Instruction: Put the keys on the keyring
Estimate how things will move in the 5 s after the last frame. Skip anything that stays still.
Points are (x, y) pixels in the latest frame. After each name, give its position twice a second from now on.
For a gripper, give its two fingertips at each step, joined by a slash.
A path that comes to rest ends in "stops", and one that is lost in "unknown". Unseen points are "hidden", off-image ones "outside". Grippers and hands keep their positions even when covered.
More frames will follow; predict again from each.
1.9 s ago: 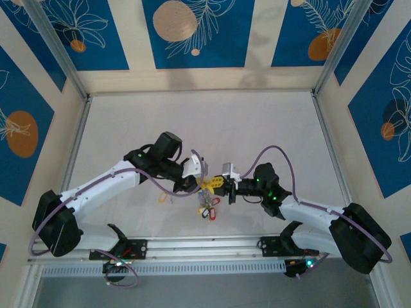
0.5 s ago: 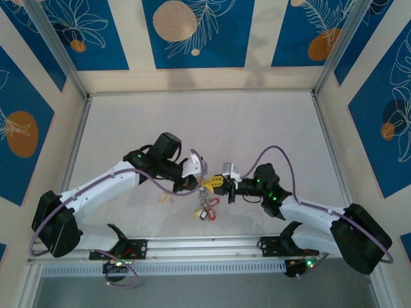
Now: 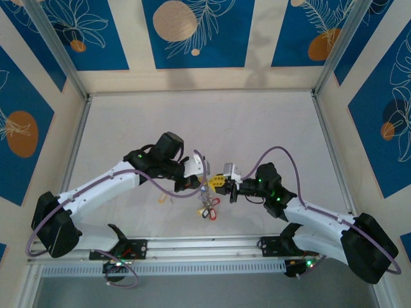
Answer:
metal keyring plate with tagged keys: (205, 194) (205, 194) (205, 194) (205, 195) (206, 195) (203, 190) (190, 173) (168, 144) (158, 162) (161, 157) (161, 158)
robot's left gripper: (204, 182)/(204, 182) (203, 183)/(203, 183) (203, 185)/(203, 185) (203, 183)/(203, 188) (206, 183)/(206, 184) (199, 179)/(199, 179) (184, 158)/(184, 158) (164, 130)/(164, 130) (150, 141)/(150, 141) stops
robot's right gripper: (209, 182)/(209, 181) (210, 184)/(212, 177) (207, 184)/(207, 183) (207, 183)/(207, 182) (208, 183)/(208, 183) (211, 184)/(213, 177) (204, 193)/(204, 181) (189, 201)/(189, 188) (172, 198)/(172, 189) (167, 195)/(167, 188) (166, 194)/(166, 190)

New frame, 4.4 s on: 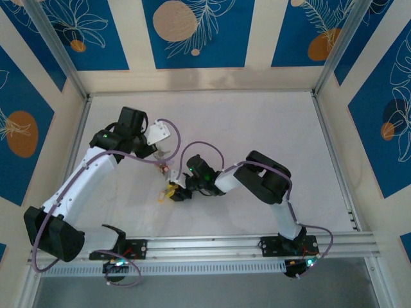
metal keyring plate with tagged keys: (161, 157) (161, 157) (161, 158) (172, 170) (186, 184) (195, 191) (195, 191) (192, 190) stops
key with yellow tag: (165, 197) (163, 198) (160, 198) (179, 192) (202, 184) (210, 189) (214, 187) (229, 184) (232, 180) (233, 179) hidden
robot's left gripper: (151, 141)/(151, 141) (152, 141)/(152, 141) (153, 141)/(153, 141) (159, 144)/(159, 144) (184, 170)/(184, 170) (196, 184)/(196, 184) (198, 184)/(198, 184) (198, 183)/(198, 183) (198, 183)/(198, 183) (198, 183)/(198, 183) (198, 186)/(198, 186)
robot's right gripper: (168, 195)/(168, 188) (166, 195)/(167, 190) (164, 194)/(164, 191) (177, 193)/(177, 193) (202, 181)/(202, 181) (210, 186)/(210, 186) (216, 183)/(216, 183) (235, 182)/(235, 182) (236, 178)/(237, 178) (237, 170)/(241, 171) (210, 195)/(211, 188)

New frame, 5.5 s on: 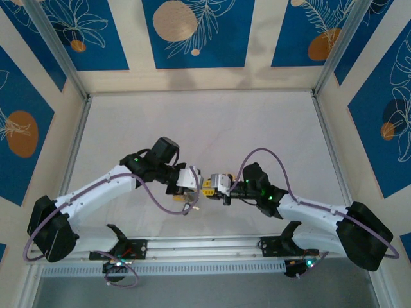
robot's left gripper: (198, 188)/(198, 188) (197, 188)/(197, 188) (197, 185)/(196, 189) (195, 181)/(194, 187) (195, 184)/(195, 185) (194, 183)/(194, 183) (194, 185)/(194, 185) (195, 181)/(194, 187) (196, 178)/(196, 183) (197, 183)/(197, 184) (197, 183)/(197, 183)

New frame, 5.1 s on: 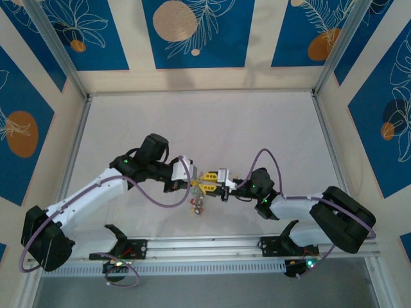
metal keyring plate with tagged keys: (197, 192) (201, 187) (201, 187) (200, 187) (200, 187) (198, 185) (194, 183) stops
key with yellow tag: (233, 179) (233, 179) (233, 179) (233, 179) (232, 180) (229, 176) (217, 173) (206, 178) (202, 176) (198, 174) (197, 175)
robot's left gripper: (196, 182)/(196, 182) (190, 178)/(190, 178) (190, 178)/(190, 178) (190, 178)/(190, 178) (190, 177)/(190, 177) (190, 178)/(190, 178) (189, 170)/(189, 170) (190, 173)/(190, 173) (190, 174)/(190, 174) (191, 174)/(191, 174) (192, 171)/(192, 171)
robot's right gripper: (200, 184)/(201, 178) (230, 157)/(235, 154) (242, 173)/(246, 174) (237, 175)/(240, 177) (234, 175)/(236, 175) (234, 176)/(235, 176) (217, 174)/(217, 174) (201, 177)/(201, 176) (196, 175)/(196, 175) (195, 171)/(196, 171) (198, 167)/(198, 167)

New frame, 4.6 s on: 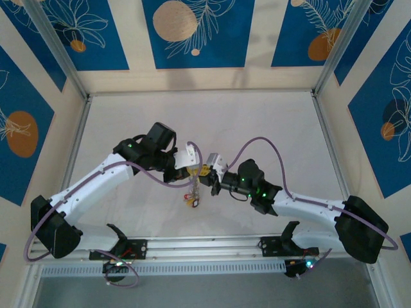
metal keyring plate with tagged keys: (193, 183) (194, 184) (194, 185) (196, 186) (200, 187) stops
robot's left gripper: (191, 174)/(191, 174) (192, 170)/(192, 170) (192, 173)/(192, 173) (195, 176)/(195, 176) (198, 178)/(198, 178) (198, 177)/(198, 178) (199, 175)/(199, 179) (198, 177)/(197, 180) (197, 176)/(197, 179) stops
robot's right gripper: (195, 171)/(195, 170) (199, 166)/(199, 166) (201, 168)/(202, 166) (207, 173)/(209, 168) (203, 180)/(204, 175) (203, 179)/(203, 179) (203, 181)/(203, 181) (203, 180)/(203, 180) (201, 178)/(201, 178) stops

